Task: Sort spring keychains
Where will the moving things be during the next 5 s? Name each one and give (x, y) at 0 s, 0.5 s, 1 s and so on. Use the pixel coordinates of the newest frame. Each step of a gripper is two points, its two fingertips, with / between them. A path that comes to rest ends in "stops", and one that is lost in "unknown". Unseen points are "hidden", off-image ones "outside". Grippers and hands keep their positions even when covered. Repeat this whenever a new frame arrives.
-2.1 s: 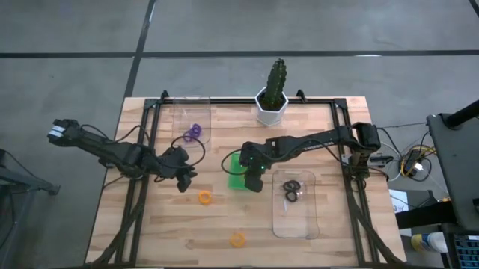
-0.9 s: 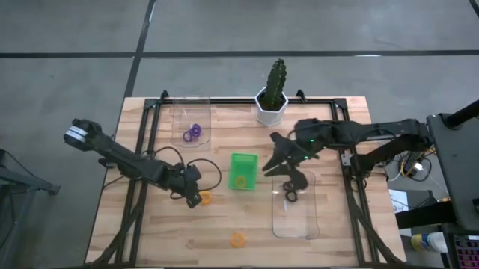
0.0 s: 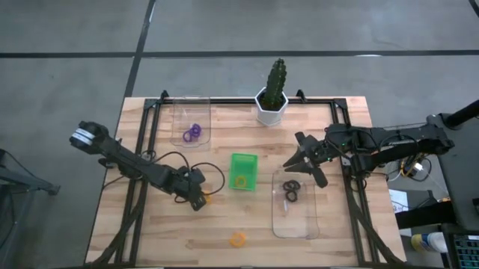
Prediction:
orange spring keychain: (204, 197) (204, 197) (204, 197) (204, 197) (205, 196) (206, 194) (209, 194) (216, 197) (231, 201) (225, 211) (213, 215)
robot's left gripper: (201, 189)/(204, 194) (200, 192)/(203, 197) (199, 192)/(202, 197) (199, 193)/(199, 194) (200, 193)/(200, 193) (202, 190)/(202, 190) (206, 190)/(206, 190) (212, 192)/(212, 192) (227, 195)/(227, 195) (226, 202)/(226, 202) (204, 207)/(204, 207)
robot's right gripper: (285, 170)/(284, 167) (285, 172)/(284, 169) (299, 168)/(297, 164) (305, 170)/(303, 166) stops

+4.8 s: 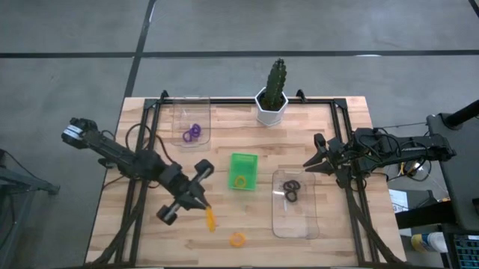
orange spring keychain: (210, 219) (217, 208) (226, 195) (235, 182) (245, 169) hidden hidden hidden hidden (241, 170) (241, 170)
robot's left gripper: (210, 208)/(210, 208) (213, 200)/(213, 200) (237, 173)/(237, 173) (238, 157)/(238, 157) (241, 164)/(241, 164) (242, 168)/(242, 168) (242, 169)/(242, 169) (240, 167)/(243, 170) (244, 169)/(247, 175) (229, 196)/(231, 202) (229, 216)/(232, 222)

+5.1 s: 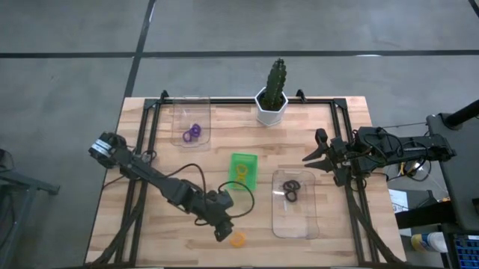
orange spring keychain: (237, 239) (237, 239) hidden hidden hidden hidden hidden (238, 232) (236, 230) (256, 241) (258, 235)
robot's left gripper: (231, 219)/(233, 225) (237, 231)/(239, 237) (237, 235)/(240, 242) (233, 232)/(237, 238) (232, 234)/(236, 240) (230, 233)/(234, 239) (228, 233)/(229, 234) (231, 226)/(231, 227) (230, 220)/(231, 220) (256, 231)/(256, 231) outside

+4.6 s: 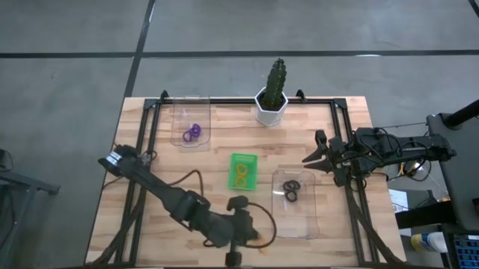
orange spring keychain: (259, 243) (257, 234) (256, 224) (253, 210) (248, 178) (245, 166) (245, 168) (245, 169) (245, 170) hidden hidden
robot's left gripper: (259, 235)/(259, 236) outside (264, 262)/(264, 262) (252, 203)/(252, 204) (242, 164)/(242, 164) (240, 165)/(241, 165) (240, 167)/(240, 167) (240, 167)/(240, 167) (240, 166)/(242, 167) (242, 164)/(246, 168) (231, 150)/(233, 157)

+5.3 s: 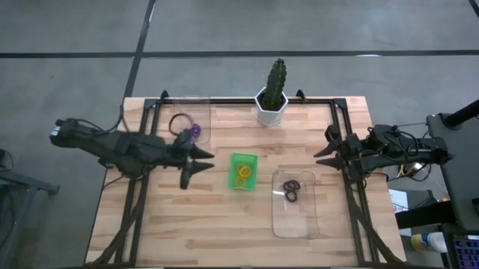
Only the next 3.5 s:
robot's left gripper: (215, 155)/(216, 163) (203, 164)/(202, 171) (193, 163)/(192, 170) (191, 156)/(191, 162) (192, 160)/(192, 165) (192, 161)/(192, 168) stops
robot's right gripper: (315, 162)/(313, 157) (314, 163)/(313, 160) (313, 165)/(311, 161) (311, 164)/(310, 160) (306, 169)/(305, 164) (312, 172)/(310, 169) (306, 170)/(304, 166) (303, 163)/(302, 160)

